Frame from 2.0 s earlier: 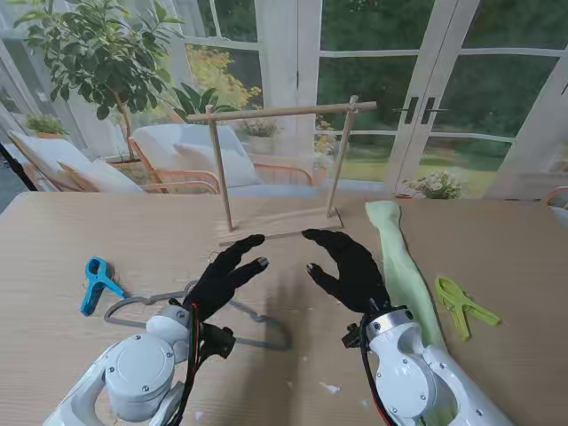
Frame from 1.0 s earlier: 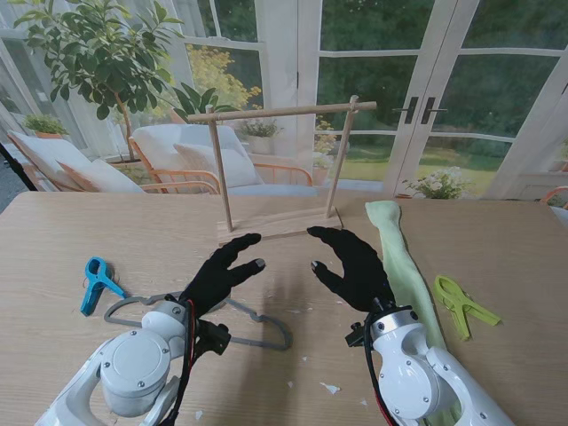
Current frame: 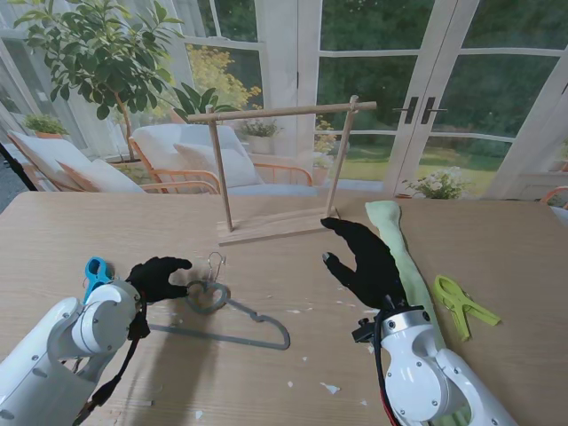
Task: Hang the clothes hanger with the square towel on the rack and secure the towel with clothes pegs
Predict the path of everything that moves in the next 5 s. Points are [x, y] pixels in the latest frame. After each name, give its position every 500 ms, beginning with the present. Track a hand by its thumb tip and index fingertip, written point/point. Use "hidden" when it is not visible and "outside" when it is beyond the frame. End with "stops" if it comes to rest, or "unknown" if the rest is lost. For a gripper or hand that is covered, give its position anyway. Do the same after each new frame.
grey clothes hanger: [201, 311] [201, 311] [201, 311] [200, 310] [199, 307] [203, 297] [209, 282] [221, 269] [239, 259] [259, 249] [260, 249]
left robot hand: [186, 291]/[190, 264] [186, 294]/[191, 267] [192, 291]/[196, 275] [193, 287]/[195, 273] [194, 282]/[194, 269] [195, 273]/[198, 263] [200, 264]/[203, 253] [211, 255]/[214, 242] [228, 246]/[229, 233] [248, 237]/[246, 222] [251, 234]/[248, 220]

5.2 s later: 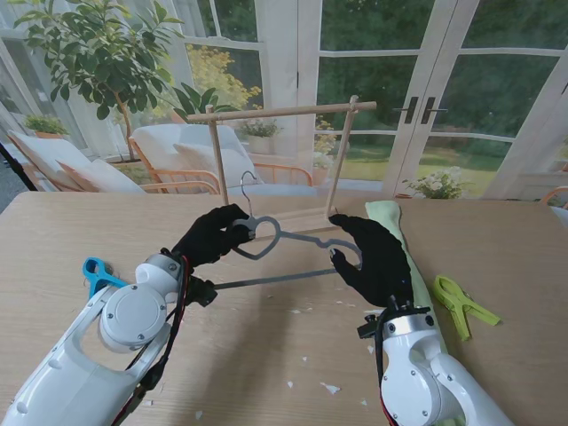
grey clothes hanger: [261, 248] [257, 245] [252, 241] [248, 238] [250, 236] [252, 234] [254, 233] [255, 232] [256, 230] [259, 228] [268, 232]
light green towel: [417, 324] [417, 324] [417, 324] [417, 324] [417, 324] [417, 325] [417, 325] [418, 325] [410, 324] [396, 318] [376, 289]
left robot hand: [252, 233]/[248, 219] [248, 230]/[244, 216] [244, 227]/[239, 212] [240, 224]/[233, 209] [242, 222]/[235, 206] [245, 220]/[237, 205] [246, 219]/[239, 203] [247, 218]/[239, 203] [248, 215]/[240, 201] [251, 211]/[242, 199] [261, 214]/[252, 202]
right robot hand: [333, 253]/[330, 218] [350, 260]/[357, 227] [369, 267]/[385, 235] [387, 274]/[414, 244] [391, 284]/[413, 254] [386, 287]/[395, 258] [376, 288]/[388, 257] [385, 282]/[392, 255] [384, 269]/[388, 242] [377, 257]/[381, 227] [371, 247]/[375, 213]

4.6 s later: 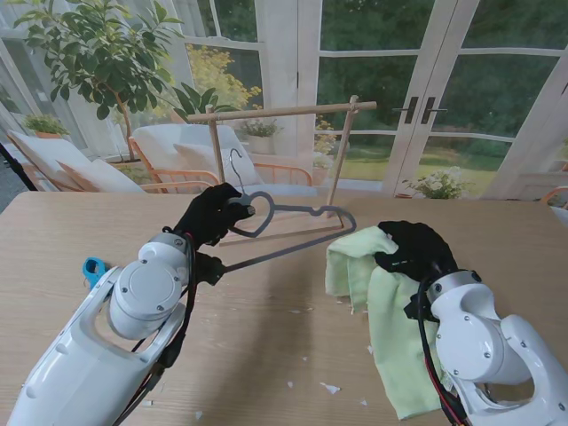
grey clothes hanger: [260, 226] [271, 233] [285, 241] [296, 247] [301, 250] [305, 252] [302, 250] [295, 244] [292, 244] [290, 242] [295, 236]
light green towel: [390, 312] [371, 281] [366, 272] [356, 261] [355, 257] [353, 251] [359, 262] [359, 272] [357, 273] [354, 280] [347, 292]
left robot hand: [253, 209]/[243, 197] [264, 216]/[255, 203] [276, 221]/[266, 209] [288, 225]/[278, 213] [294, 228]/[284, 216] [299, 232]/[288, 219] [296, 226]/[285, 215] [288, 219]/[278, 207] [285, 221]/[274, 209] [283, 218]/[271, 207] [287, 211]/[275, 201]
right robot hand: [376, 256]/[380, 225] [369, 244]/[374, 209] [360, 231]/[364, 191] [351, 221]/[356, 183] [353, 213]/[360, 175] [351, 205]/[361, 168] [359, 223]/[366, 186] [359, 249]/[363, 212] [355, 239]/[361, 202] [344, 240]/[349, 203] [321, 258]/[323, 223]

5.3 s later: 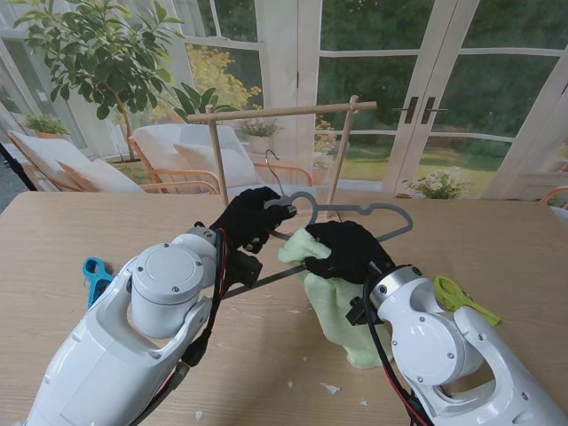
grey clothes hanger: [302, 234] [294, 226] [302, 225] [298, 215] [295, 212] [287, 209] [279, 204] [285, 194] [288, 183] [289, 181] [281, 187]
light green towel: [342, 296] [343, 288] [337, 291] [328, 287] [320, 286] [316, 289] [309, 288] [313, 278] [315, 270] [316, 265] [310, 280]
left robot hand: [294, 209]/[281, 199] [288, 202]/[275, 191] [296, 203]/[283, 191] [296, 195]/[283, 184] [290, 191]/[276, 180] [282, 189]/[268, 177] [274, 184]/[262, 172] [279, 169]/[265, 157] [283, 157]/[267, 146] [283, 154]/[267, 143] [279, 164]/[264, 152]
right robot hand: [307, 263]/[307, 228] [333, 249]/[338, 218] [312, 252]/[319, 222] [296, 244]/[311, 218] [299, 247]/[326, 209] [322, 245]/[331, 217] [338, 253]/[345, 226] [333, 282]/[351, 244] [314, 304]/[341, 273] [319, 303]/[335, 278] [311, 291]/[327, 269]

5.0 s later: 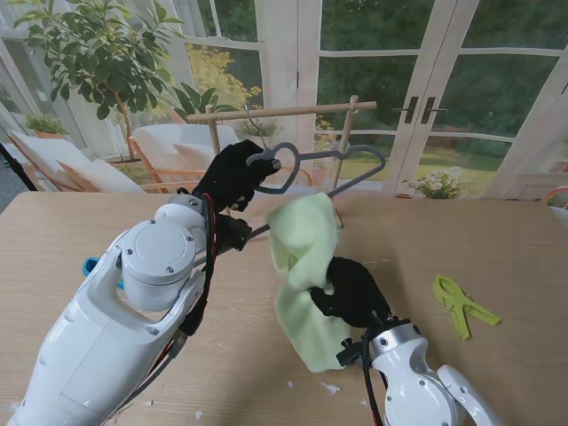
grey clothes hanger: [281, 187] [292, 204] [295, 208] [288, 195] [284, 180] [284, 177] [287, 183] [287, 185] [288, 187] [288, 191] [291, 196]
light green towel: [310, 280] [310, 268] [307, 263] [305, 271] [300, 269] [295, 264] [292, 262] [296, 267] [299, 274] [300, 271] [307, 267]
left robot hand: [279, 164]/[264, 152] [288, 184]/[275, 170] [289, 190]/[277, 176] [281, 174]/[268, 161] [277, 154]/[263, 141] [278, 150]/[265, 136] [281, 158]/[269, 143] [282, 162]/[270, 146] [282, 163]/[271, 148] [282, 169]/[271, 154] [286, 174]/[273, 159]
right robot hand: [311, 291]/[327, 269] [309, 258]/[326, 232] [305, 246]/[322, 217] [307, 269]/[319, 241] [311, 292]/[321, 265] [312, 288]/[323, 259] [313, 268]/[325, 232] [314, 254]/[323, 224] [311, 252]/[326, 230] [313, 248]/[328, 220] [317, 234]/[326, 210]

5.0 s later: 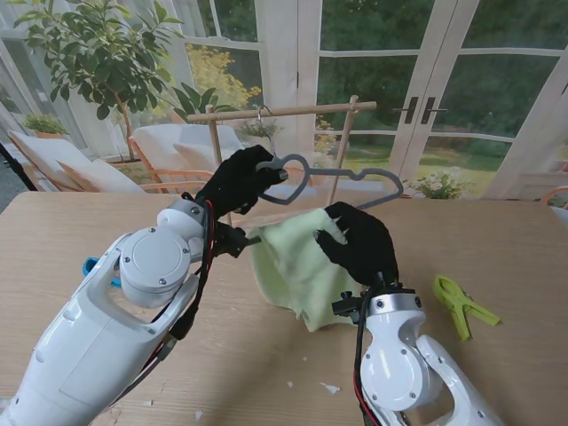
grey clothes hanger: [291, 196] [284, 198] [278, 183] [291, 180] [315, 186] [327, 194] [327, 194] [323, 193] [319, 193] [317, 190] [323, 178]
light green towel: [307, 267] [338, 254] [329, 253] [324, 256] [329, 265] [333, 271] [332, 271] [330, 270] [328, 271] [328, 270] [330, 264]
left robot hand: [286, 174]/[273, 159] [280, 177]/[269, 162] [271, 158]/[258, 141] [286, 157]/[275, 140] [314, 169]/[305, 150] [327, 179]/[320, 159] [328, 181]/[321, 161] [324, 178]/[317, 159] [320, 176]/[314, 157] [317, 165]/[318, 142] [288, 150]/[287, 116]
right robot hand: [317, 234]/[326, 210] [368, 199]/[381, 176] [370, 225]/[387, 197] [368, 225]/[384, 185] [377, 208]/[386, 157] [361, 206]/[367, 161] [348, 200]/[359, 169] [339, 192]/[356, 174] [332, 186]/[352, 176] [334, 183]/[352, 176] [344, 175]/[362, 170]

